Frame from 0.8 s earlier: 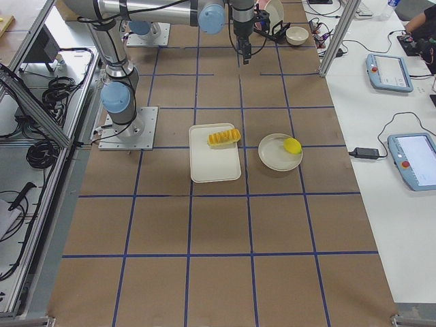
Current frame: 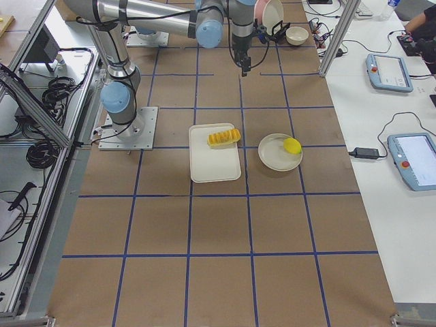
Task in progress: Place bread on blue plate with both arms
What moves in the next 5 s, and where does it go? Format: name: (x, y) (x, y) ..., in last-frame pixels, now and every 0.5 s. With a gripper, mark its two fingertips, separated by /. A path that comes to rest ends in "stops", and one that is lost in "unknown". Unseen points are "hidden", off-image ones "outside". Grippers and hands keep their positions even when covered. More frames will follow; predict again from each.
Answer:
yellow ridged bread loaf: (224, 137) (224, 137) (224, 137) (224, 137) (226, 136) (236, 117) (242, 102) (241, 97) (240, 92) stops
black robot gripper: (245, 76)/(243, 72) (242, 116)/(240, 111) (236, 135)/(234, 130) (229, 140)/(227, 135) (230, 138)/(228, 133) (240, 119)/(239, 114) (247, 103)/(246, 98) (246, 97)/(245, 93) (244, 93)/(243, 88) stops

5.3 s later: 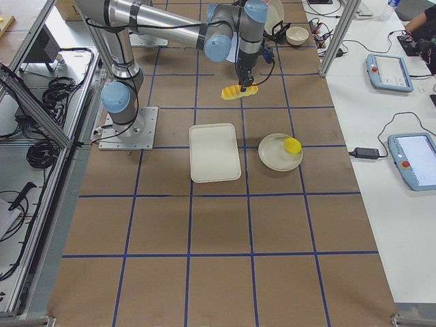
yellow ridged bread loaf: (240, 91) (240, 91) (240, 91) (239, 91) (237, 83) (234, 71) (232, 60) (233, 62) stops
blue plate: (238, 50) (238, 60) (238, 68) stops
black robot gripper: (244, 92)/(243, 87) (244, 92)/(243, 87) (244, 92)/(242, 87) (243, 92)/(242, 87) (241, 84)/(240, 79) (238, 71)/(236, 66) (236, 59)/(233, 55) (237, 56)/(234, 53) (239, 53)/(236, 50) (244, 58)/(241, 54) (248, 62)/(245, 58)

